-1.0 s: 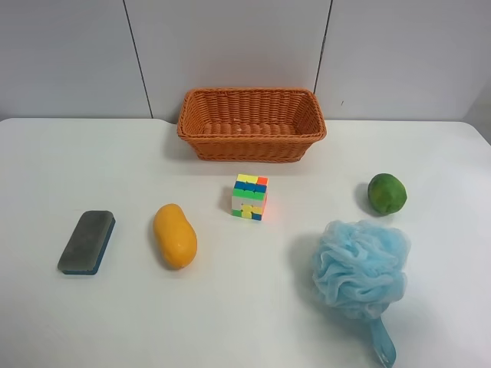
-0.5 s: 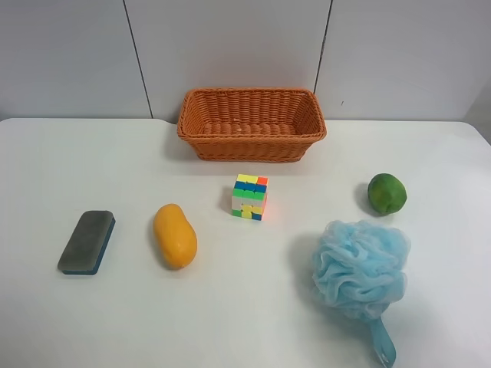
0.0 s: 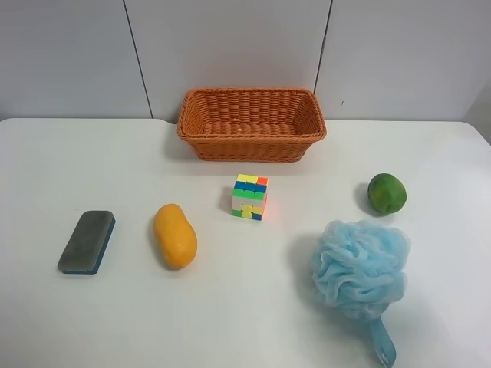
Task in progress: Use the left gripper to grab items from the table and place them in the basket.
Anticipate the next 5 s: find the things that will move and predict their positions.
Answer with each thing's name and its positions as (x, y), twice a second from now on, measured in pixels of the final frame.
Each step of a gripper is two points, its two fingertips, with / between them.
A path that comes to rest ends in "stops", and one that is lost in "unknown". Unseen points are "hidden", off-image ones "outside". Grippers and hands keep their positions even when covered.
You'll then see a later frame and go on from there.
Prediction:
yellow mango: (175, 235) (175, 235) (175, 235) (175, 235) (175, 235) (179, 236) (180, 232) (196, 43) (229, 62) (231, 85) (232, 99)
black robot gripper: outside outside outside outside (154, 248)/(210, 234) (161, 245)/(204, 234) (161, 241)/(203, 232) (179, 41)/(221, 41) (216, 63)/(245, 71) (218, 86)/(247, 94) (218, 99)/(247, 107)

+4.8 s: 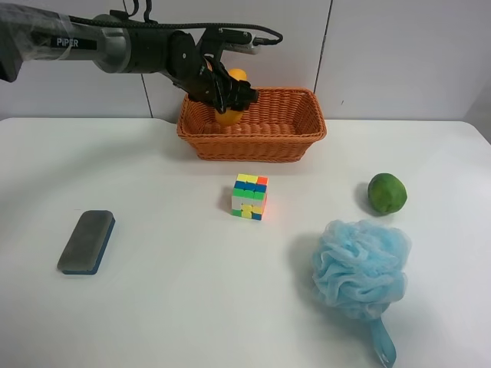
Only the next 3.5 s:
yellow mango: (232, 97) (232, 101) (229, 127) stops
black robot gripper: (219, 98)/(247, 107) (217, 100)/(248, 108) (208, 94)/(252, 107) outside outside outside outside outside

